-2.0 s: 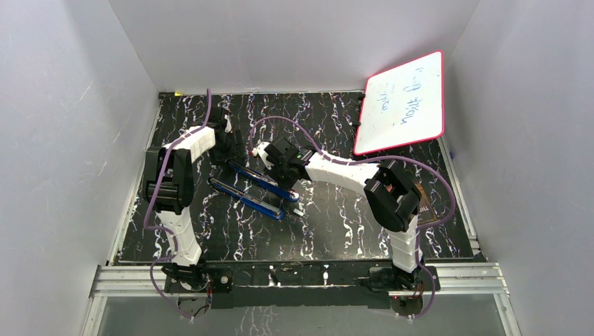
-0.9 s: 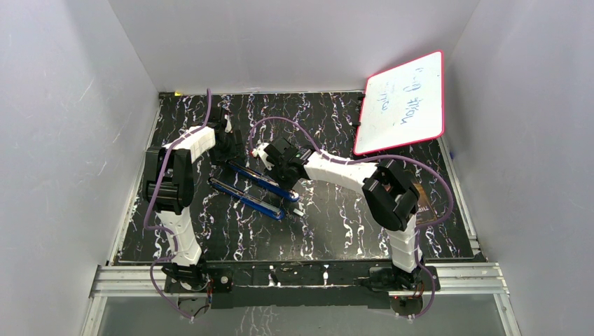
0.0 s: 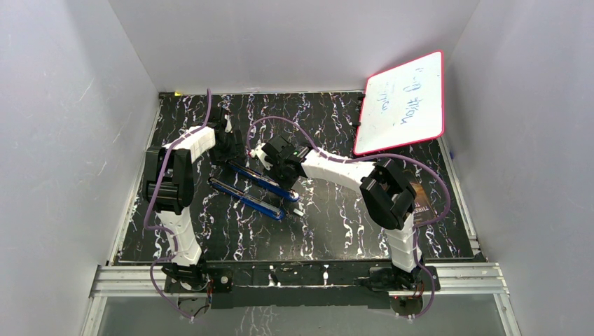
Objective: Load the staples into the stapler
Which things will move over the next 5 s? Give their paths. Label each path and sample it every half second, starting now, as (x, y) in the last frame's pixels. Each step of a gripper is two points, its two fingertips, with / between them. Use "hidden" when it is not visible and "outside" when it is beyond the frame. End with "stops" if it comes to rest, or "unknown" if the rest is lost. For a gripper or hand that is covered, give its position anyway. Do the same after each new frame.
right gripper: (280, 188)/(283, 186) (280, 188)/(283, 186) (280, 188)/(283, 186) (280, 188)/(285, 185) (280, 182)/(287, 179) (279, 185)/(286, 182) (280, 186)/(287, 183) (284, 189)/(291, 186) (292, 194)/(298, 190) (298, 202)/(304, 197) (300, 215)/(306, 207)

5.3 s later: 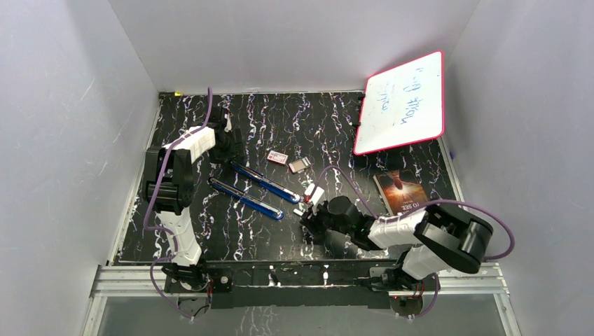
silver staple strip: (299, 213) (299, 213) (299, 213) (299, 213) (291, 201) (283, 187) (278, 178) (278, 182) stops
right gripper: (301, 221)/(307, 213) (300, 219)/(305, 211) (299, 218)/(304, 211) (299, 216)/(302, 212) (292, 205)/(295, 201) (285, 190)/(287, 187) (279, 180)/(282, 177) (278, 184)/(281, 181) stops

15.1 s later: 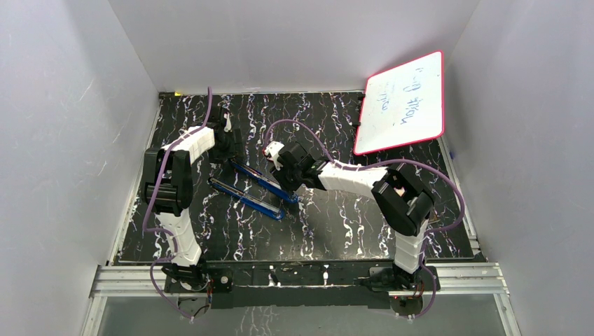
left gripper: (227, 165)/(235, 160) (227, 165)/(235, 160) (226, 164)/(237, 159) (221, 164)/(238, 157) (218, 165)/(235, 158) (217, 172)/(233, 163) (219, 181)/(234, 169) (230, 193)/(241, 179) (236, 194)/(245, 177) (234, 192)/(242, 176) (229, 188)/(236, 176)
right gripper: (278, 186)/(283, 182) (278, 186)/(283, 182) (282, 186)/(287, 183) (276, 198)/(282, 193) (268, 213)/(276, 206) (270, 215)/(279, 208) (273, 218)/(281, 209) stops

